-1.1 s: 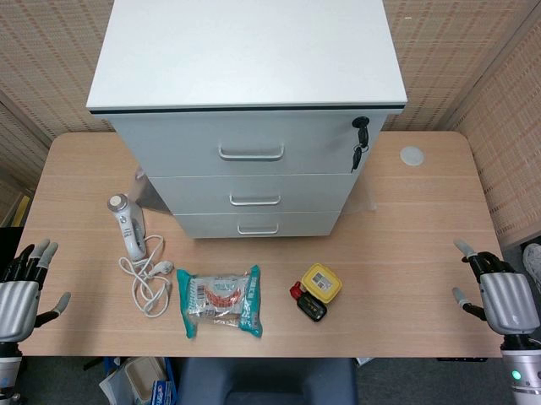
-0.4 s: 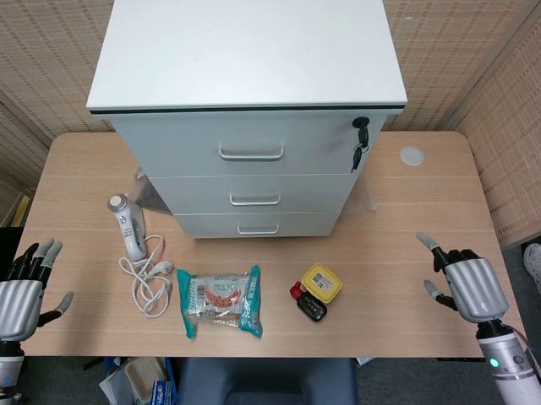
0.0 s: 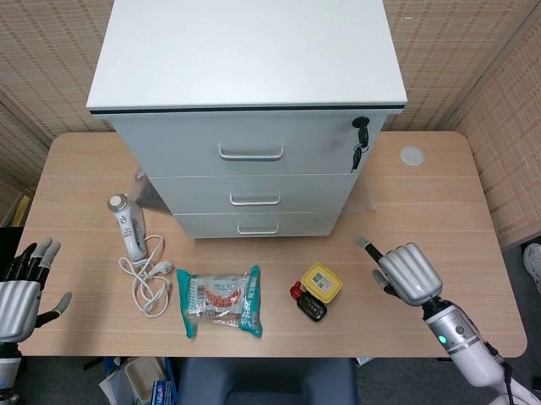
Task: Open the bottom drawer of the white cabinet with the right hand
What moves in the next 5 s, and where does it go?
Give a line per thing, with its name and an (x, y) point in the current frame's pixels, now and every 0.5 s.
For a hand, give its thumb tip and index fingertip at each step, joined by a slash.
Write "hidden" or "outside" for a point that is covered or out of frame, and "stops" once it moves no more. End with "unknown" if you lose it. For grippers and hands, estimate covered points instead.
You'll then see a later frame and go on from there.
white drawer with handle: (258, 224) (258, 224) (258, 224) (258, 225) (258, 226) (257, 232) (257, 240) (258, 244) (258, 247) stops
small yellow box: (321, 283) (321, 283) (320, 283) (319, 284) (319, 284) (320, 286) (323, 287) (324, 291) (325, 297) stops
black bottle with red cap: (309, 303) (309, 303) (309, 303) (309, 303) (309, 303) (309, 304) (307, 305) (306, 308) (304, 312) stops
right robot hand: (374, 272)/(357, 239) (326, 266)/(300, 238) (300, 262)/(272, 235) (295, 258)/(270, 230) (290, 260)/(265, 232) (287, 273)/(263, 246) (291, 286)/(264, 259) (293, 295)/(266, 268) (294, 300)/(268, 274) (296, 300)/(271, 275) (406, 266)/(385, 224)

